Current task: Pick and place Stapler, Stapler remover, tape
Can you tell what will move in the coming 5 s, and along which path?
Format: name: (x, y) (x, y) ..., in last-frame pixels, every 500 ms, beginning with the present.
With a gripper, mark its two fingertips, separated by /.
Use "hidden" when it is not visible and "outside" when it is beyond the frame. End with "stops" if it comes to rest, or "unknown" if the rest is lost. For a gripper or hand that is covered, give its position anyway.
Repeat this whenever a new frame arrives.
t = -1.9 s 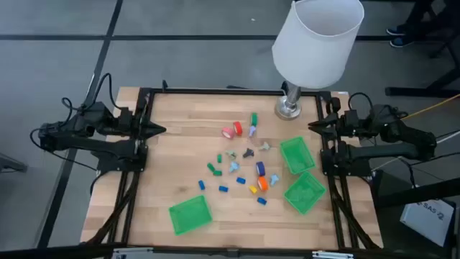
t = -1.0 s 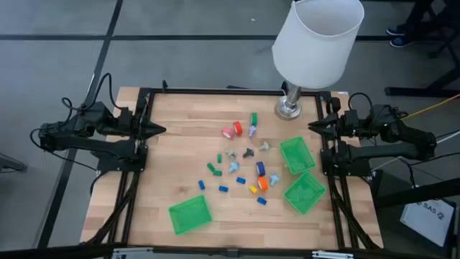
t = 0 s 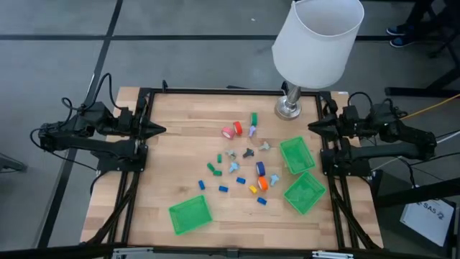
orange tape roll: (262, 183) (262, 183) (262, 183) (262, 183) (262, 183) (262, 183) (263, 184) (264, 187) (267, 193) (270, 198) (269, 197)
robot's right gripper: (308, 129)/(307, 127) (270, 145)/(269, 142) (256, 154)/(255, 152) (253, 167)/(252, 163) (254, 171)/(255, 165) (262, 171)/(266, 169) (260, 169)/(265, 165) (259, 170)/(263, 166) (257, 167)/(262, 164) (256, 164)/(260, 160) (255, 169)/(260, 166)

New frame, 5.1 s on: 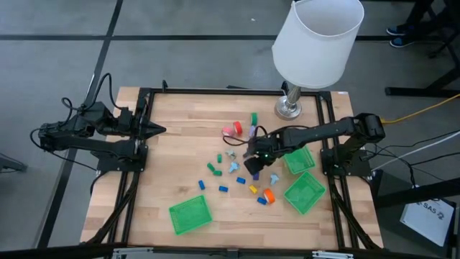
robot's right gripper: (253, 168)/(259, 164) (253, 171)/(259, 168) (251, 177)/(263, 174) (254, 173)/(260, 170) (268, 160)/(271, 158) (293, 150)/(293, 144) (295, 141)/(294, 135) (297, 147)/(296, 141) stops

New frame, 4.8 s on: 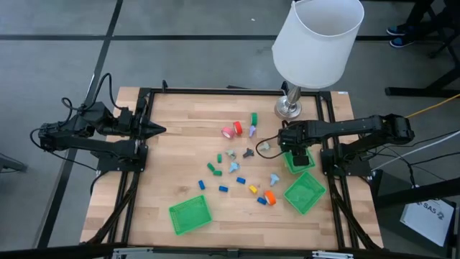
robot's right gripper: (294, 149)/(293, 142) (290, 145)/(291, 138) (269, 152)/(273, 146) (262, 180)/(267, 175) (266, 195)/(272, 191) (269, 200)/(275, 196) (269, 196)/(273, 193) (279, 183)/(282, 179) (295, 161)/(296, 156) (300, 154)/(300, 149) (296, 154)/(295, 149)

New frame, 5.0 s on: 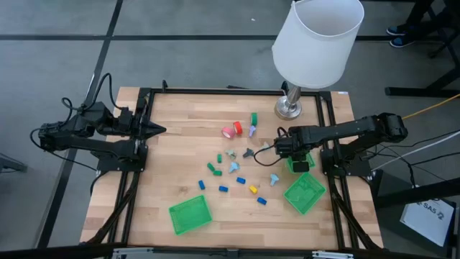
light grey staple remover: (264, 146) (264, 146) (264, 146) (264, 146) (264, 146) hidden hidden hidden hidden (260, 174) (283, 201)
robot's right gripper: (296, 154)/(295, 149) (296, 155)/(296, 147) (294, 152)/(295, 144) (274, 148)/(276, 141) (268, 151)/(268, 143) (268, 151)/(266, 144) (268, 149)/(266, 144) (267, 145)/(267, 144) (262, 153)/(262, 152) (262, 172)/(262, 172) (282, 200)/(282, 200)

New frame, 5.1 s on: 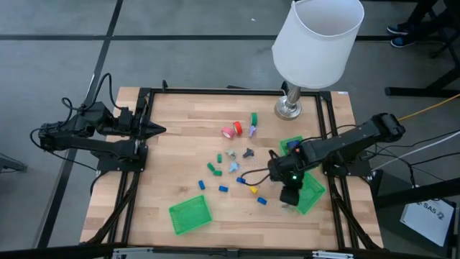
light grey staple remover: (287, 206) hidden hidden hidden hidden hidden (308, 190) stops
robot's right gripper: (289, 201)/(289, 201) (310, 185)/(310, 185) (315, 179)/(315, 179) (312, 180)/(312, 179) (311, 181)/(312, 178) (308, 184)/(311, 179) (292, 178)/(294, 174) (269, 175)/(269, 169) (259, 150)/(259, 145) (260, 131)/(260, 126) (256, 132)/(257, 128)

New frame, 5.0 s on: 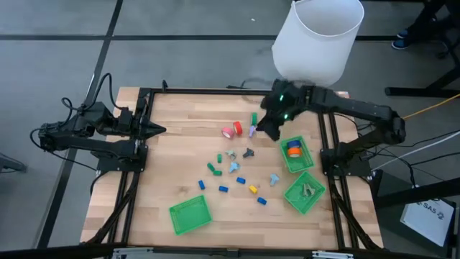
robot's right gripper: (256, 132)/(257, 128) (256, 174)/(257, 170) (254, 188)/(254, 184) (254, 190)/(257, 184) (258, 187)/(264, 180) (267, 191)/(272, 184) (278, 189)/(283, 181) (277, 182)/(282, 174) (277, 181)/(282, 173) (275, 183)/(280, 174) (275, 182)/(278, 176)

